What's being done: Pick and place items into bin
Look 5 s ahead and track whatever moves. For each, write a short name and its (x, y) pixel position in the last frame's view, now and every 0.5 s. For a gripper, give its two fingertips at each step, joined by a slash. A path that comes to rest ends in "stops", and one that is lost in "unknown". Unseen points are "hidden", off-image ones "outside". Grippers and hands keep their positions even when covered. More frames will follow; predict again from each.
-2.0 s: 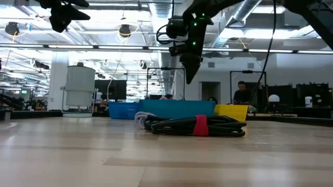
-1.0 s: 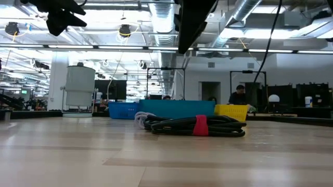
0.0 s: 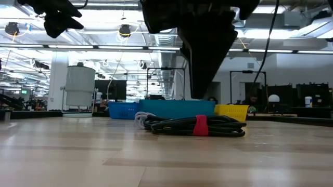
black cable bundle with red strap: (199, 126) (199, 126) (207, 125) (225, 128) (221, 81) (184, 47) hidden hidden hidden hidden hidden
robot's left gripper: (83, 27)/(81, 18) (83, 27)/(81, 18) (83, 28)/(81, 18) (82, 28)/(81, 18) (81, 30)/(79, 21) (82, 31)/(82, 22) (84, 34)/(86, 27) (84, 35)/(87, 28) (84, 35)/(87, 28) (82, 37)/(84, 31) (78, 40)/(80, 33)
robot's right gripper: (200, 97)/(197, 98) (197, 119)/(193, 116) (202, 136)/(198, 131) (210, 139)/(209, 139) (204, 89)/(204, 89) (177, 49)/(177, 49) (174, 63)/(173, 63) (175, 76)/(175, 78) (188, 66)/(188, 69) (184, 70)/(183, 74) (181, 89)/(182, 92)

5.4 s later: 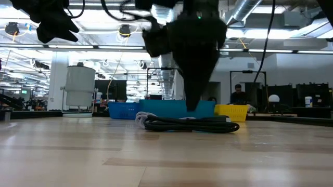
black cable bundle: (191, 124) (189, 125) (193, 124) (192, 102) (189, 76) (190, 84) (186, 91) (187, 91) (186, 91) (186, 91) hidden
robot's left gripper: (77, 40)/(78, 33) (77, 41)/(77, 33) (76, 42)/(76, 35) (75, 42)/(76, 35) (75, 42)/(76, 35) (77, 43)/(78, 37) (66, 19)/(62, 9) (78, 25)/(76, 14) (81, 29)/(78, 20) (84, 38)/(81, 28) (84, 37)/(79, 27)
robot's right gripper: (191, 109)/(191, 109) (191, 132)/(191, 130) (195, 138)/(195, 137) (177, 65)/(177, 66) (186, 69)/(187, 69) (189, 86)/(190, 86) (185, 93)/(185, 93) (185, 94)/(186, 94) (184, 93)/(184, 93) (183, 94)/(184, 94) (182, 99)/(183, 98)

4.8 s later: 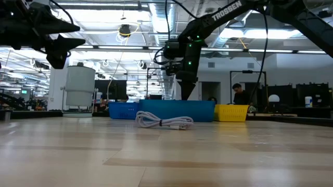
white cable bundle: (164, 121) (164, 121) (164, 121) (164, 121) (166, 121) (161, 97) (155, 66) (181, 78) hidden hidden hidden
robot's left gripper: (85, 41)/(80, 30) (81, 36)/(74, 25) (77, 36)/(68, 25) stops
robot's right gripper: (183, 102)/(184, 101) (179, 83)/(180, 84) (167, 78)/(170, 81) (159, 87)/(164, 92) (162, 133)/(167, 133) (165, 132)/(167, 132) (151, 71)/(152, 72) (174, 78)/(174, 78) (168, 75)/(170, 76) (157, 67)/(162, 73) outside

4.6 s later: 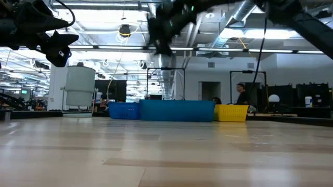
robot's right gripper: (146, 56)/(151, 63) outside outside (229, 5)/(225, 17) (258, 6)/(251, 19) (265, 14)/(258, 28) (255, 51)/(252, 61) stops

